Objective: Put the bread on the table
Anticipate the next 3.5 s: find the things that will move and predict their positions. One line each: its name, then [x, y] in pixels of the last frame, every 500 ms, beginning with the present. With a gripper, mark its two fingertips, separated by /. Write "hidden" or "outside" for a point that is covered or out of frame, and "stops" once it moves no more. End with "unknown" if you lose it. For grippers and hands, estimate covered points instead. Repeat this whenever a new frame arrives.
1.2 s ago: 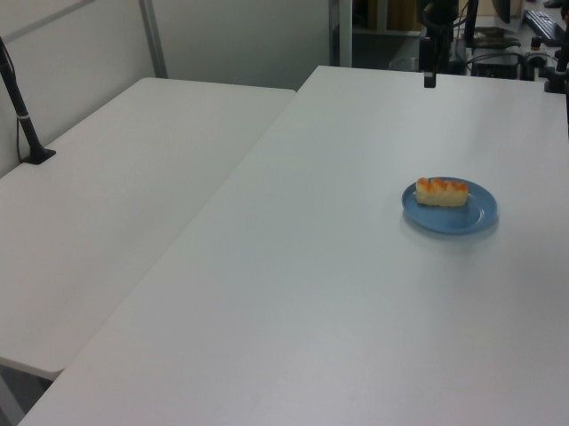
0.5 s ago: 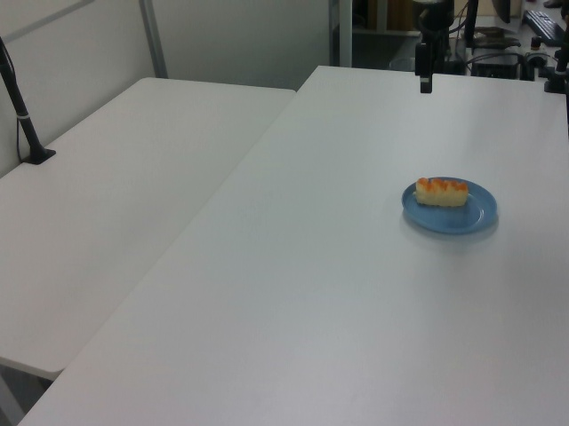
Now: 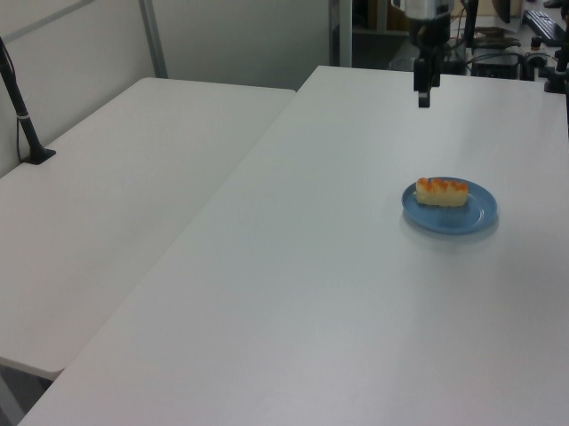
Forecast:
bread loaf with orange top: [442, 193] [442, 193] [442, 193] [440, 176] [422, 148] [397, 135] [385, 145] [381, 147]
gripper: [432, 88]/[423, 107] [437, 150]/[432, 173] [437, 177]/[435, 200] [437, 185]/[437, 195] [421, 109]/[418, 116] [394, 129]/[391, 138] [386, 129]/[376, 143] [400, 79]/[383, 97]

